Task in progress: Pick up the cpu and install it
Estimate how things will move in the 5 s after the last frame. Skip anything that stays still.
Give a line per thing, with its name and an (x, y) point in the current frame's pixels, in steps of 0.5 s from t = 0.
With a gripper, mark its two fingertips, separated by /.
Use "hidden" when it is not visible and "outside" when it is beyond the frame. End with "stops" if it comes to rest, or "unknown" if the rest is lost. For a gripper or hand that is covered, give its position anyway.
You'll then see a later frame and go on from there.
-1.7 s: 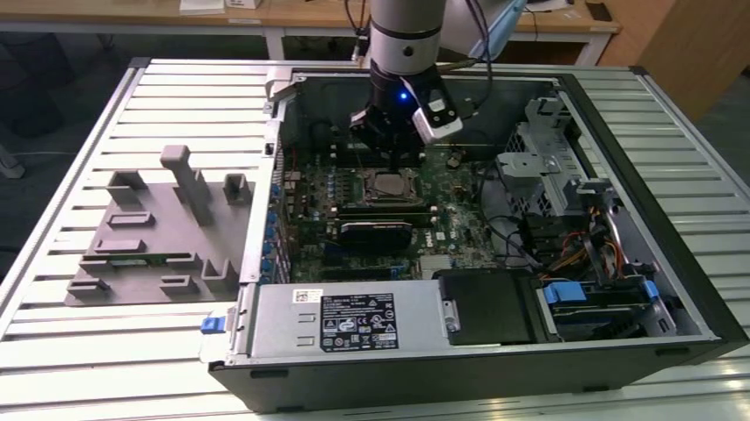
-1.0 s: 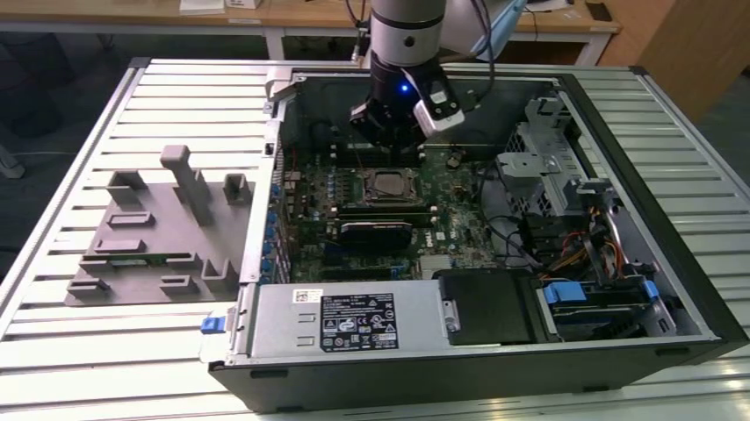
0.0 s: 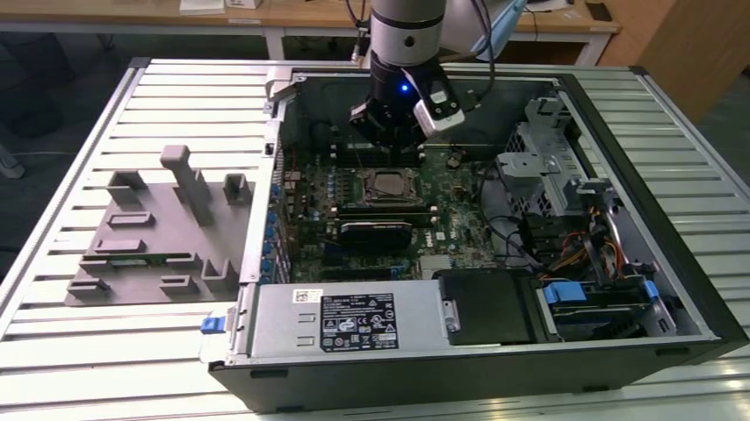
gripper: (394, 162)/(394, 162) (393, 162)/(393, 162) (388, 162)/(388, 162) (381, 162)/(381, 162) (372, 162)/(371, 162) (362, 163)/(362, 163) (353, 163)/(352, 163) (346, 162)/(346, 162) (344, 161)/(344, 161) (344, 159)/(344, 159) (344, 152)/(344, 152)

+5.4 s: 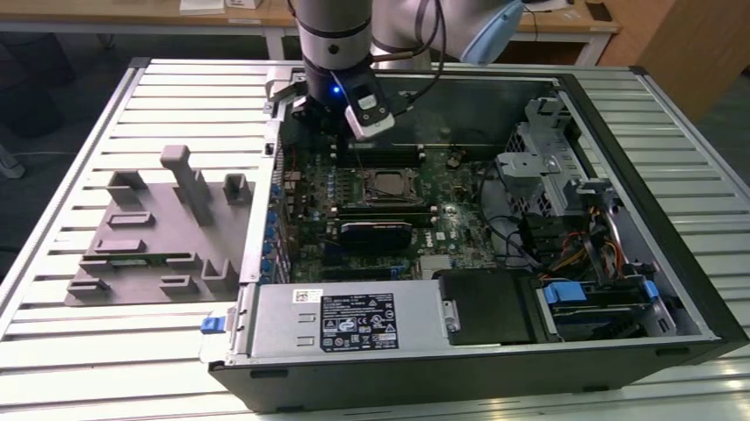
metal CPU socket lever: (356, 154) (356, 154) (357, 154) (357, 154) (365, 156) (372, 158) (380, 160) stops
gripper: (344, 148)/(343, 148) (344, 142)/(343, 142) (344, 139)/(343, 139) (345, 139)/(345, 139) (351, 139)/(351, 139) (359, 139)/(359, 139) (366, 139)/(366, 139) (368, 139)/(367, 139) stops

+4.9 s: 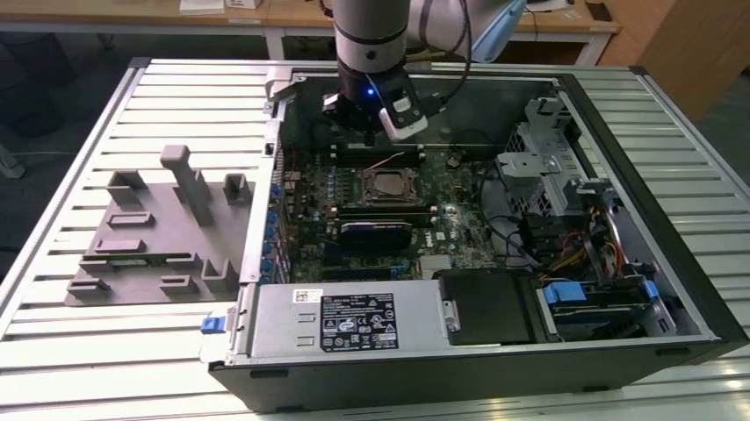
gripper: (371, 142)/(371, 142) (372, 144)/(372, 144) (373, 146)/(373, 146) (374, 149)/(374, 149) (375, 151)/(375, 151) (378, 152)/(377, 152) (380, 154)/(380, 154) stops

